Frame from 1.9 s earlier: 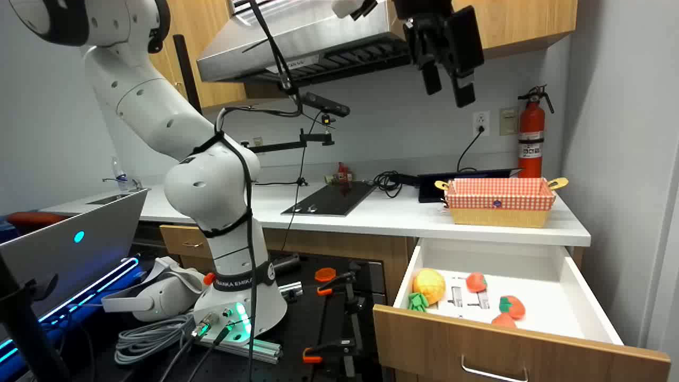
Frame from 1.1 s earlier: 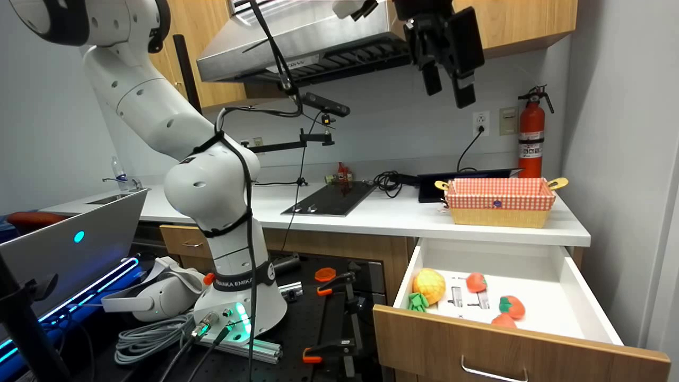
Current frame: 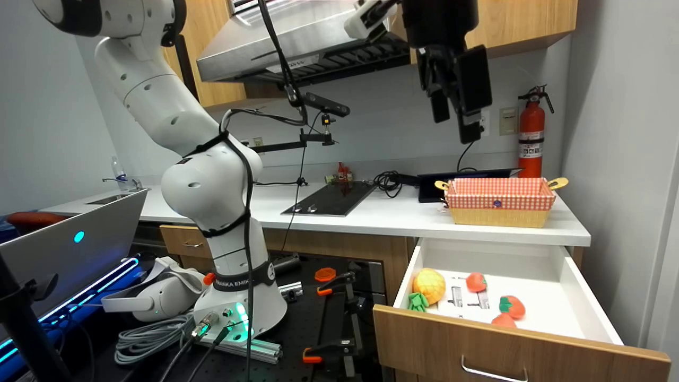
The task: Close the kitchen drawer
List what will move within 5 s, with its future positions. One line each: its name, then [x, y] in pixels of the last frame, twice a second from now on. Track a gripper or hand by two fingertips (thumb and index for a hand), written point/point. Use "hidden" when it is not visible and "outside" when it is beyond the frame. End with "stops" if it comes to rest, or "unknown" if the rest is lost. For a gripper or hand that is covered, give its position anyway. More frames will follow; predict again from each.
gripper: [470, 142]/[444, 123] [510, 216]/[477, 184] [555, 323]/[510, 273] [562, 350]/[516, 295] [546, 365]/[508, 306] outside/[521, 346] outside/[533, 346] outside/[546, 370] outside [564, 380]/[564, 379] [561, 363]/[561, 362]

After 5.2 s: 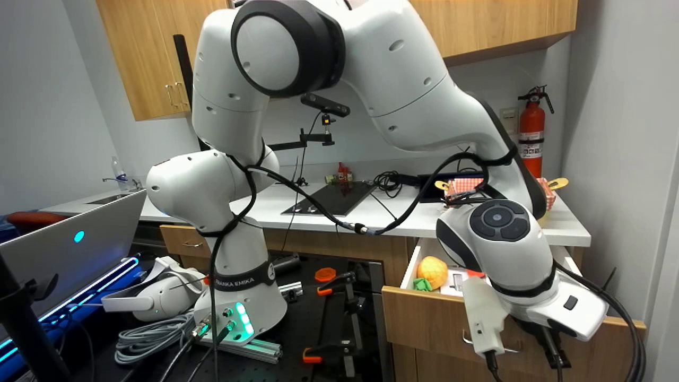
wooden drawer with metal handle: [507, 310] [505, 301] [503, 292] [502, 289] [501, 286] [500, 280] [498, 275] stops
white VR controller: hidden hidden hidden hidden hidden [15, 332] [29, 317] [25, 308] [12, 334] [2, 364] hidden
human hand: outside outside outside outside outside [5, 345]/[50, 338] [9, 314]/[82, 306] [3, 306]/[76, 297] [0, 312]/[67, 303] outside outside
gripper: [553, 355]/[553, 354] [529, 348]/[529, 348] [525, 331]/[525, 330] [534, 331]/[534, 331] [550, 325]/[549, 325] [543, 305]/[543, 305] [532, 294]/[532, 294] [530, 290]/[530, 289] [530, 288]/[530, 288] [535, 311]/[534, 310] [546, 328]/[545, 328]

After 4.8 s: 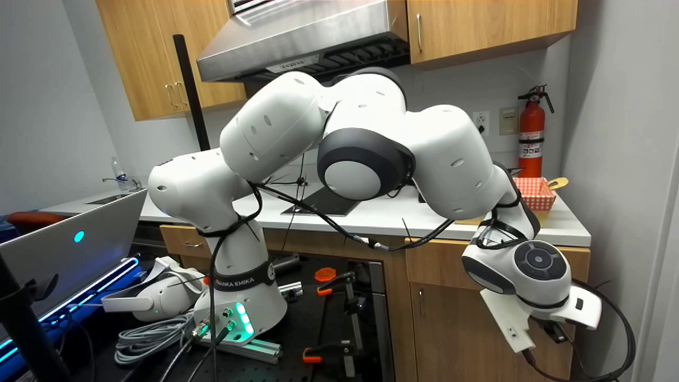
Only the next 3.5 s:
gripper: [542, 325]/[542, 325] [542, 340]/[542, 340] [525, 374]/[519, 364] outside [544, 346]/[527, 330] [529, 252]/[529, 252] [515, 224]/[514, 224] [511, 220]/[498, 212]

